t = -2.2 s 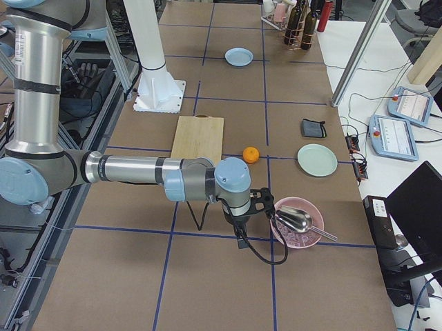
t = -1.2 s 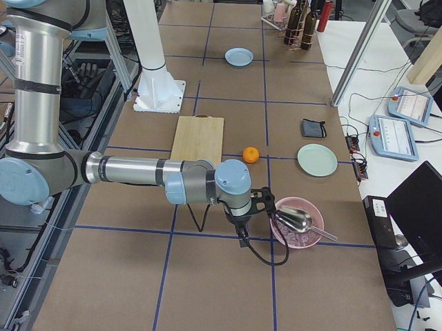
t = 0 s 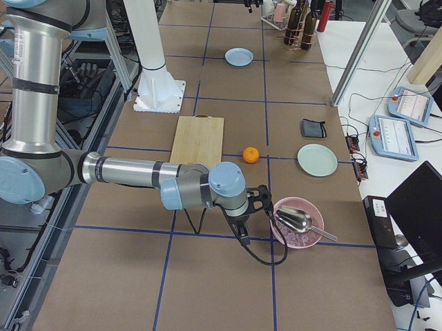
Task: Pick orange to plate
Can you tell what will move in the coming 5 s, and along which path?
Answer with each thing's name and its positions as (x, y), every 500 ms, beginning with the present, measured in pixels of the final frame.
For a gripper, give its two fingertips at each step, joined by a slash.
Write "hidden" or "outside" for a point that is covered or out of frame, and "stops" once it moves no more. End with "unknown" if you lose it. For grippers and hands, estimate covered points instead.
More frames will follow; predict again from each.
light blue plate: (239, 57) (239, 57) (239, 57) (239, 57) (241, 60) (247, 68) (251, 77) (249, 87) (247, 96) stops
robot's left gripper: (258, 12)/(251, 16) (249, 36)/(247, 40) (243, 48)/(242, 50) (242, 50)/(241, 52) (241, 53)/(241, 53) (243, 56)/(243, 56) (253, 73)/(253, 73) (248, 89)/(248, 89) (247, 90)/(247, 91) (253, 69)/(251, 75) (269, 24)/(264, 31)
robot's right gripper: (239, 215)/(245, 239) (239, 215)/(245, 240) (239, 215)/(245, 240) (238, 216)/(244, 241) (238, 216)/(244, 241) (238, 217)/(244, 241) (238, 217)/(244, 241) (238, 217)/(243, 242) (238, 217)/(244, 242) (243, 207)/(251, 231) (250, 185)/(260, 207)

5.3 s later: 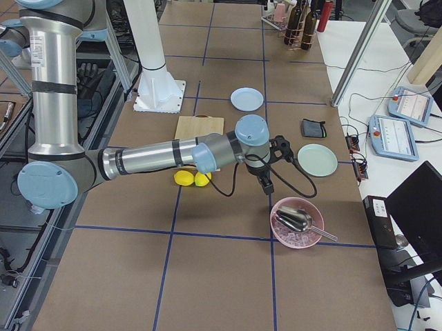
orange: hidden (251, 154) (251, 154) (251, 154) (251, 154) (251, 154) (251, 154) (254, 147) (254, 125) (253, 100) (251, 97)
robot's left gripper: (272, 5)/(266, 12) outside outside stops
robot's right gripper: (257, 168)/(267, 189) (269, 138)/(278, 155) (258, 138)/(264, 153) (251, 141)/(256, 155) (250, 146)/(254, 160) (249, 147)/(253, 161) (248, 149)/(252, 162) (250, 147)/(254, 158) (252, 116)/(254, 127) (253, 96)/(253, 105) (248, 95)/(248, 103)

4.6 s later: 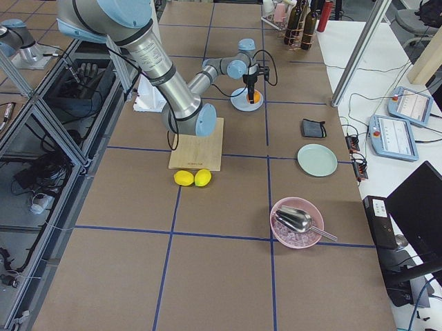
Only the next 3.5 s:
robot's right gripper: (252, 95)/(252, 104) (248, 96)/(248, 104) (247, 94)/(247, 103) (256, 89)/(256, 99) (275, 104)/(279, 116) (289, 147)/(299, 163) (269, 205)/(276, 227) (247, 223)/(253, 246)

